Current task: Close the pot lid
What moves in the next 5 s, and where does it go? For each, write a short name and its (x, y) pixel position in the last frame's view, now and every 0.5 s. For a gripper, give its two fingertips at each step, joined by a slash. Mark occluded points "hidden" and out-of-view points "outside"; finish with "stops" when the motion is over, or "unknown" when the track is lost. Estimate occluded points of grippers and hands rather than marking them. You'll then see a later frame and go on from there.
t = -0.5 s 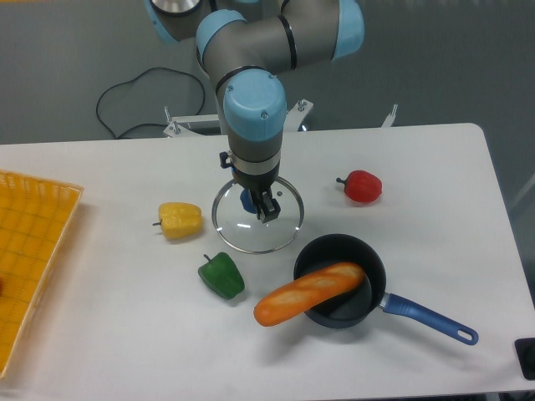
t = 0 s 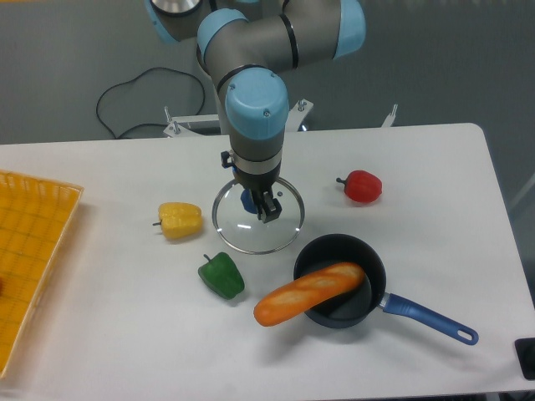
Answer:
glass lid with blue knob: (257, 215) (265, 219) (273, 223) (291, 241) (309, 258) (319, 266) (329, 273) (331, 276) (336, 279) stops
orange baguette: (309, 293) (309, 293) (309, 293) (309, 293) (309, 293) (312, 298) (316, 305) stops
gripper: (257, 206)/(254, 198) (262, 206)/(259, 199) (273, 211)/(270, 205) (290, 229)/(286, 223) (311, 250)/(307, 244) (324, 255)/(320, 250) (333, 264)/(329, 258) (334, 267)/(330, 261) (344, 271)/(335, 260) (355, 282)/(327, 244) (367, 271)/(335, 234)

